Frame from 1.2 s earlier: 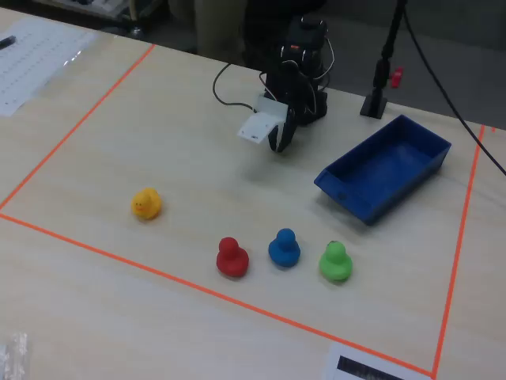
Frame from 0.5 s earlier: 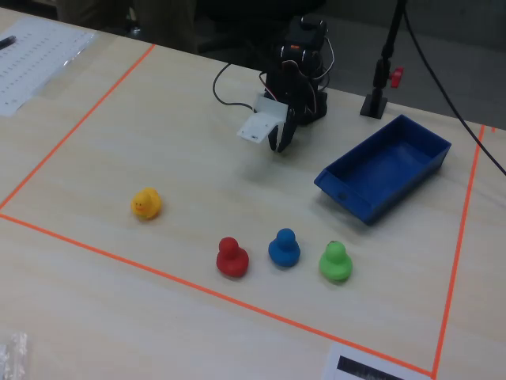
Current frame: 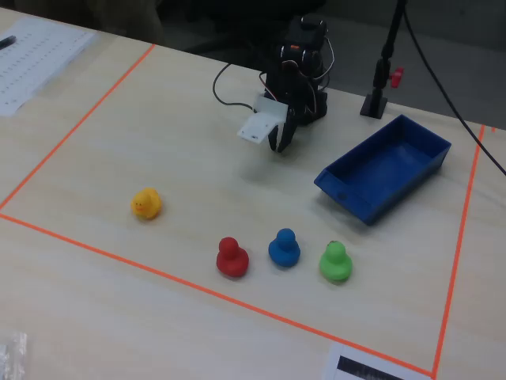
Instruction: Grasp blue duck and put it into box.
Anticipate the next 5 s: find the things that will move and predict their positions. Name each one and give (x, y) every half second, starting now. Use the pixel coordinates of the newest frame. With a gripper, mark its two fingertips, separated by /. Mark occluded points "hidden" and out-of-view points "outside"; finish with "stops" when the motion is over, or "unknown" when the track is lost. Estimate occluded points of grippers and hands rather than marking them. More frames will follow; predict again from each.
gripper: (276, 151)/(277, 151) (276, 151)/(277, 151) (276, 151)/(277, 151) (276, 151)/(277, 151) (276, 151)/(277, 151) (275, 151)/(275, 151) (271, 155)/(293, 165) (267, 201)/(294, 215) (274, 221)/(301, 236) (276, 237)/(303, 253) (274, 249)/(293, 259)

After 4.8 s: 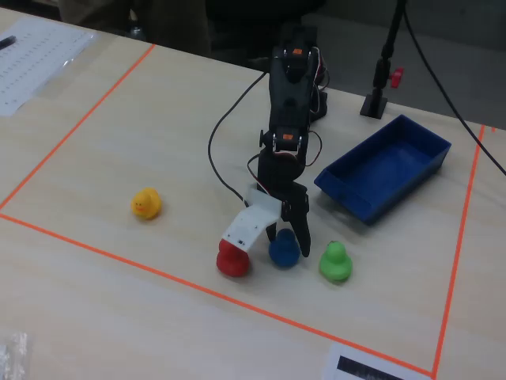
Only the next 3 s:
blue rubber duck: (285, 249) (281, 247) (295, 179) (361, 161) hidden hidden (367, 170)
gripper: (275, 245)/(302, 260) (274, 247)/(281, 251) (292, 170)/(297, 172) (363, 158)/(369, 160) (361, 163)/(388, 175) (292, 161)/(292, 161) (252, 160)/(252, 160)

